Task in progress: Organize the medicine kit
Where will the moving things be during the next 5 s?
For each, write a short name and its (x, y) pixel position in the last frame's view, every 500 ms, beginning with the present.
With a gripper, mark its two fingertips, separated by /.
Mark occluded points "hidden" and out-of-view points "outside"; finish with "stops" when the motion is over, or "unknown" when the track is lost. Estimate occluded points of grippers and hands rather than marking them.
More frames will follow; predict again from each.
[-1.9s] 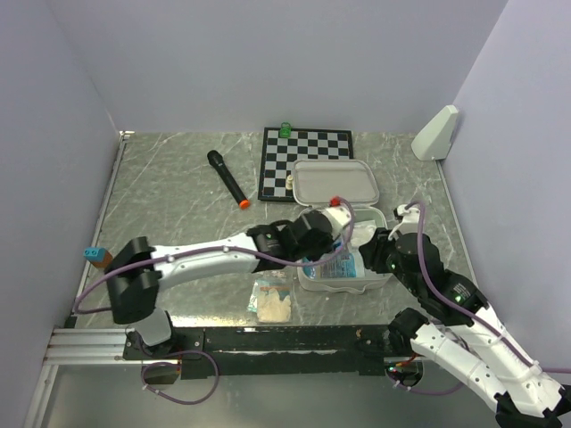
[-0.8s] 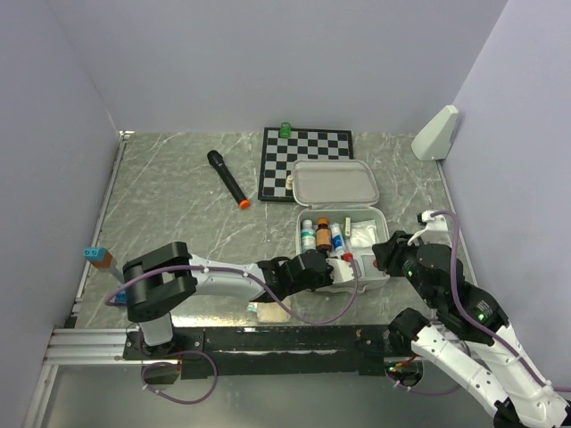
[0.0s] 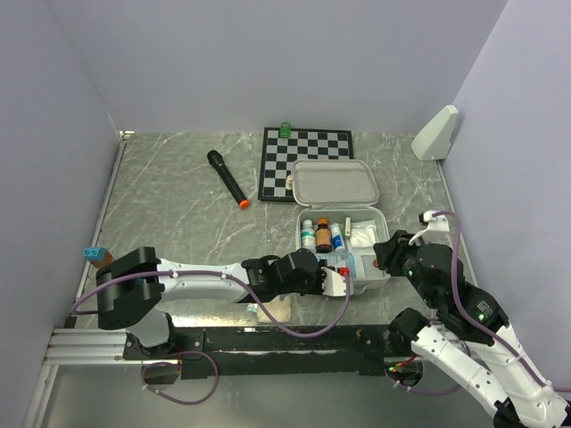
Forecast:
grey medicine case: (341, 226) (341, 226) (341, 226) (341, 226) (341, 226) (341, 226) (341, 226) (341, 226) (341, 226) (331, 229) (321, 229)
clear bag of white wipes: (334, 265) (334, 265) (334, 265) (333, 266) (331, 266) (331, 266) (331, 266) (332, 266) (332, 266) (310, 263) (289, 257)
robot's left gripper: (327, 276)/(327, 276) (330, 270)/(330, 276) (325, 241)/(333, 274) (307, 241)/(321, 264) (281, 244)/(299, 256) (280, 247)/(298, 258) (277, 246)/(298, 259) (267, 242)/(291, 247) (263, 256)/(284, 260) (243, 274)/(265, 273) (230, 283)/(252, 277)
robot's right gripper: (374, 244)/(386, 245) (374, 244)/(385, 245) (373, 244)/(384, 244) (347, 251)/(352, 250) (331, 273)/(332, 273) (330, 274)/(336, 273) (337, 257)/(350, 257) (375, 235)/(390, 241) (378, 249)/(391, 255) (352, 269)/(364, 274) (326, 278)/(337, 282)

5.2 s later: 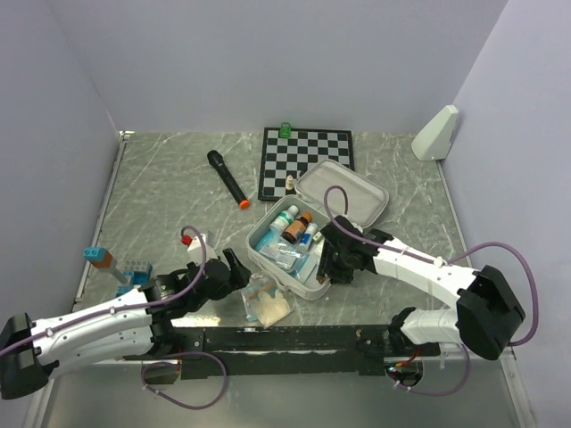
grey medicine case: (318, 229) (318, 229) (322, 239) (330, 255) (337, 268) (334, 263) (331, 258) stops
bag of beige gloves: (269, 305) (269, 305) (262, 308) (250, 314) (240, 318) stops
small clear bag of green packets: (259, 298) (259, 298) (254, 298) (247, 298) (241, 298) stops
robot's left gripper: (225, 279)/(249, 272) (243, 262)/(269, 250) (257, 269)/(273, 261) (264, 257)/(264, 257) (260, 252)/(260, 252) (256, 240)/(256, 240) (234, 233)/(263, 226) (215, 259)/(235, 247) (216, 264)/(237, 252) (222, 259)/(246, 249) (247, 245)/(268, 241)
robot's right gripper: (318, 276)/(331, 280) (333, 258)/(348, 261) (341, 255)/(357, 257) (345, 252)/(361, 254) (345, 252)/(361, 254) (330, 249)/(343, 249) (298, 237)/(298, 237) (266, 243)/(266, 243) (268, 243)/(268, 243) (278, 213)/(290, 212) (347, 238)/(365, 241)

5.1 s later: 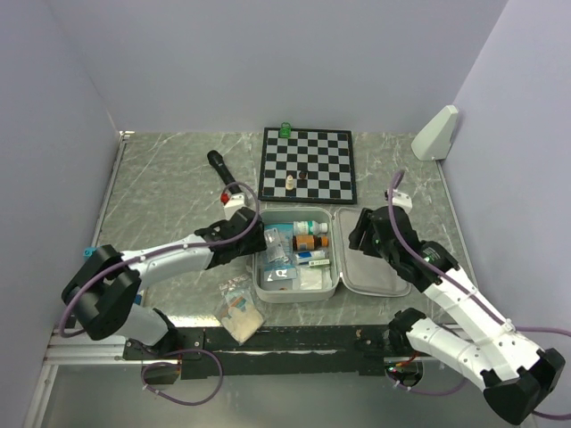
grey medicine case: (330, 255) (314, 251) (303, 249) (297, 249) (297, 248) (299, 246) (301, 244) (301, 244) (301, 243) (301, 238) (299, 234)
small clear bag of green packets: (238, 300) (229, 302) (223, 304) stops
clear bag of white wipes: (275, 245) (259, 242) (248, 241) (244, 240) (244, 240) (245, 240) (247, 242) stops
robot's left gripper: (243, 245)/(262, 241) (232, 239)/(243, 235) (218, 238)/(230, 234) (214, 239)/(229, 233) (215, 239)/(228, 233) (219, 243)/(231, 239) (221, 246)/(233, 242) (221, 247)/(233, 243) (226, 247)/(232, 245) (229, 247)/(232, 247) (230, 246)/(233, 246)
robot's right gripper: (351, 236)/(369, 240) (359, 242)/(381, 252) (349, 253)/(372, 266) (341, 278)/(360, 293) (338, 274)/(353, 293) (347, 253)/(362, 269) (350, 232)/(371, 241) (350, 231)/(372, 246) (365, 236)/(366, 237) (355, 226)/(357, 226) (337, 216)/(359, 214)

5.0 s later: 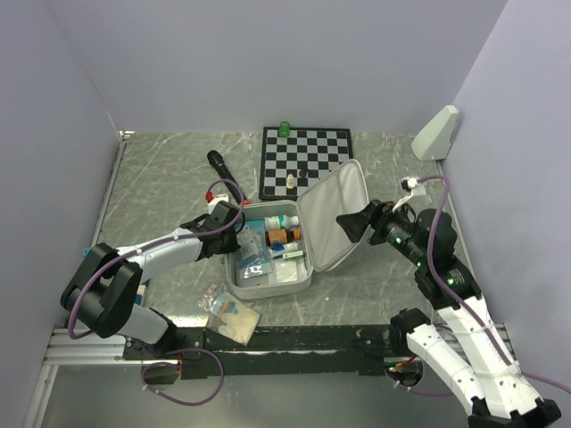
bag of beige gloves: (235, 319) (235, 319) (235, 319) (235, 319) (237, 320) (240, 322) (244, 324) stops
small clear bag of green packets: (222, 305) (223, 302) (223, 302) (223, 302) (225, 304) (227, 305) (231, 307) stops
clear bag of white wipes: (249, 243) (253, 237) (256, 234) stops
robot's left gripper: (230, 246)/(233, 246) (237, 237)/(239, 237) (230, 225)/(256, 221) (207, 281)/(230, 263) (212, 303)/(235, 290) (221, 304)/(240, 296) (229, 304)/(238, 301) (234, 299)/(234, 299) (221, 297)/(250, 291) (237, 303)/(256, 305) (243, 305)/(243, 305)
robot's right gripper: (337, 216)/(359, 214) (346, 211)/(353, 211) (353, 207)/(369, 210) (352, 207)/(370, 210) (351, 211)/(369, 214) stops

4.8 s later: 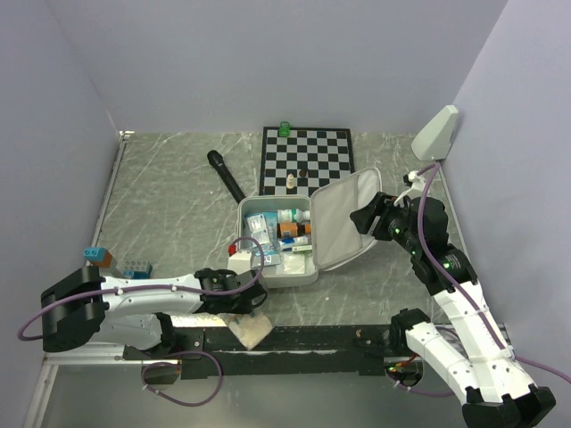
bag of beige gloves: (247, 324) (242, 318) (253, 268) (276, 229) (301, 186) (322, 178) (309, 190) (267, 219) (262, 225) stops
robot's left gripper: (240, 304)/(247, 305) (240, 297)/(240, 297) (241, 261)/(241, 261) (266, 212)/(266, 212) (302, 168)/(302, 168) (327, 161)/(327, 161) (335, 161)/(335, 161) (310, 174)/(315, 170) (248, 202)/(273, 185) (250, 231)/(272, 211) (260, 221)/(264, 217)
robot's right gripper: (352, 214)/(370, 217) (352, 214)/(370, 217) (350, 214)/(369, 217) (341, 213)/(362, 216) (337, 216)/(355, 215) stops

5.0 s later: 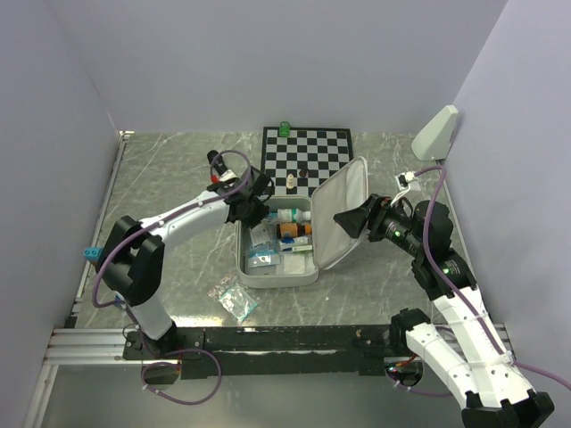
bag of beige gloves: (263, 226) (269, 213) (312, 196) (332, 186) (332, 179) (336, 175) (330, 183) (328, 191) (331, 197) (337, 205) (339, 209)
robot's left gripper: (260, 221)/(264, 217) (261, 206)/(261, 206) (318, 155)/(318, 155) (327, 176)/(327, 176) (325, 173)/(325, 173) (337, 181)/(337, 181) (334, 180)/(334, 180) (324, 174)/(324, 174) (340, 187)/(340, 187) (348, 195)/(348, 195) (348, 202)/(348, 202)

